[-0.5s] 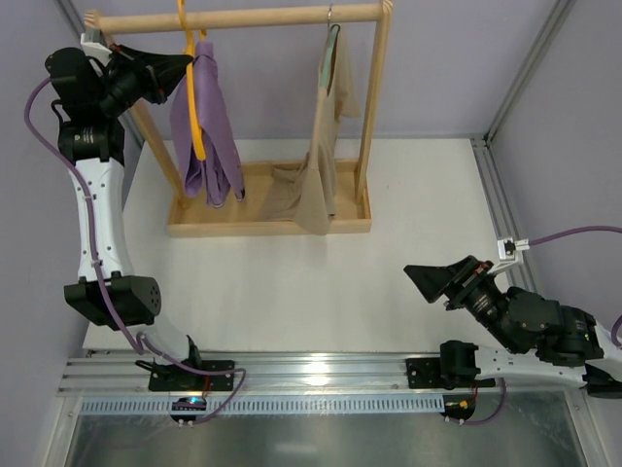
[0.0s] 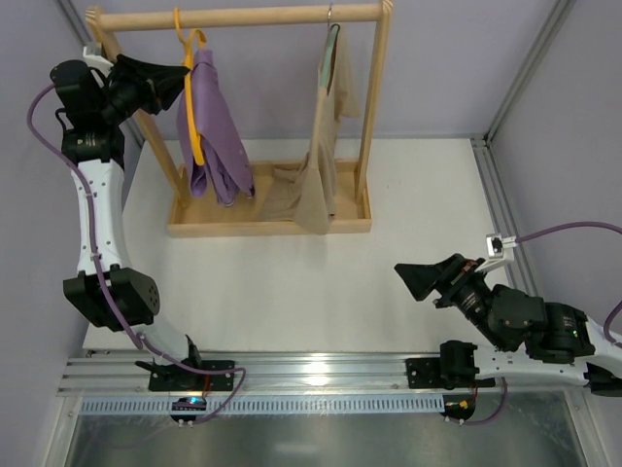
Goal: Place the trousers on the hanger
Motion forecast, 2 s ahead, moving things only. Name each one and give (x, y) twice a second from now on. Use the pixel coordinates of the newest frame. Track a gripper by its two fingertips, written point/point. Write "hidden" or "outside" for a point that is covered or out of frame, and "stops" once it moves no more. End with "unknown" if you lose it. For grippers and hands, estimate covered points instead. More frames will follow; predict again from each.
orange plastic hanger: (191, 87) (184, 85) (180, 65) (185, 74) (193, 87)
purple trousers: (213, 134) (221, 116) (226, 120) (208, 144) (210, 137)
robot's left gripper: (188, 77)/(187, 69) (173, 129)/(179, 110) (168, 175)/(177, 155) (172, 192)/(184, 174) (253, 257)/(279, 250)
robot's right gripper: (396, 265)/(418, 267) (392, 264)/(416, 266) (383, 266)/(409, 267) (370, 268)/(399, 267) (359, 263)/(391, 262)

